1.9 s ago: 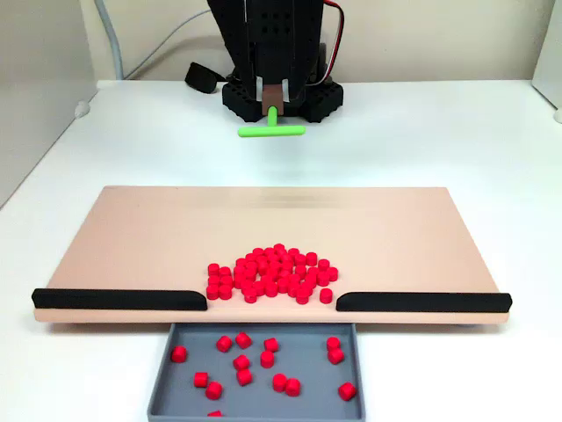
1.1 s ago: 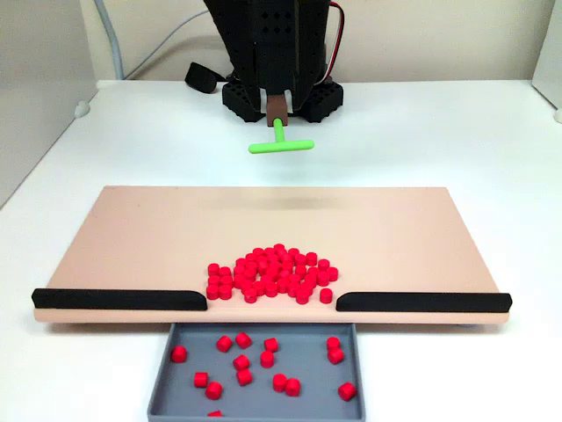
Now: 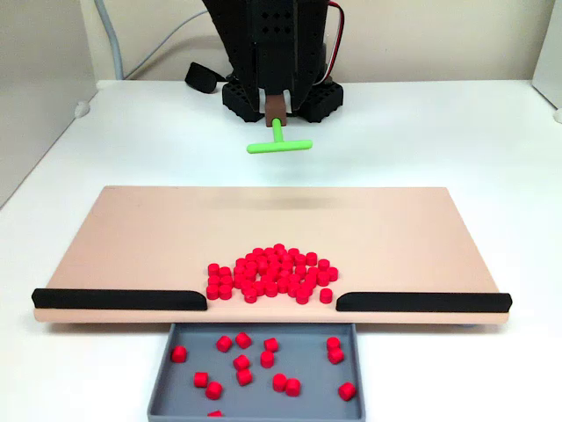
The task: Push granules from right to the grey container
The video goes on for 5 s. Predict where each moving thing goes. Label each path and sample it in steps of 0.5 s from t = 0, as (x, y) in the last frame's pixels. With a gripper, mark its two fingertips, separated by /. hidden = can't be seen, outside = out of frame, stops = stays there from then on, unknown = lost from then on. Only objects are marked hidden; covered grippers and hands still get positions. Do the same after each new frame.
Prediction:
green T-shaped pusher with brown handle: (278, 125) (266, 127) (226, 135) (191, 154) (159, 172) (140, 194) (128, 226) (140, 241) (144, 252) (145, 260) (149, 263)
gripper: (262, 105)/(276, 105) (251, 107)/(266, 107) (201, 114)/(215, 112) (124, 138)/(138, 133) (118, 164)/(130, 158) (99, 192)/(108, 184) (79, 222)/(89, 214) (94, 237)/(104, 228) (103, 244)/(112, 234) (99, 261)/(108, 251) (104, 263)/(113, 254)

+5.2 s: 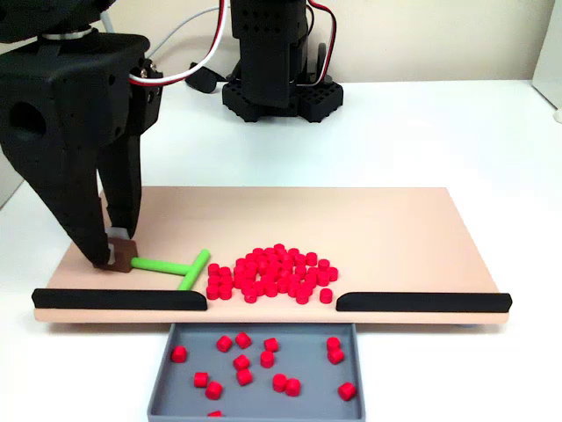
green T-shaped pusher with brown handle: (152, 264) (165, 266) (169, 267) (174, 268) (178, 270) (182, 270) (185, 271) (192, 273) (192, 250) (196, 190) (277, 132)
pile of red granules: (272, 274) (273, 274) (274, 275) (275, 275) (276, 276) (278, 276) (280, 277) stops
gripper: (108, 265)/(117, 255) (120, 267)/(129, 256) (126, 268)/(134, 258) (130, 268)/(139, 258) (134, 269)/(143, 259) (138, 268)/(147, 258) (142, 268)/(152, 259) (148, 270)/(158, 260) (149, 251)/(159, 242) (139, 170)/(156, 165) (260, 108)/(275, 108)

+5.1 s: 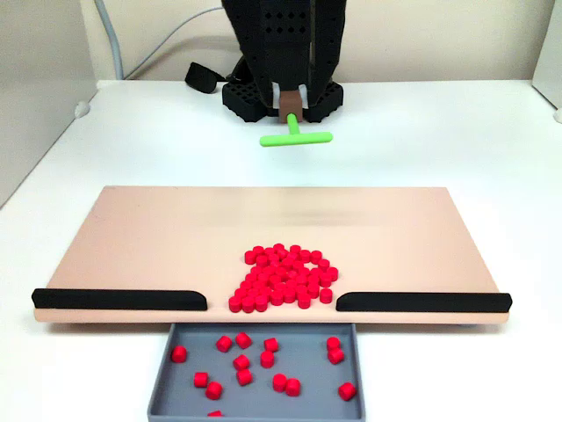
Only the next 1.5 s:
green T-shaped pusher with brown handle: (293, 120) (285, 128) (276, 135) (271, 139)
gripper: (274, 103)/(290, 103) (261, 101)/(276, 102) (259, 117)/(274, 117) (268, 114)/(281, 115)

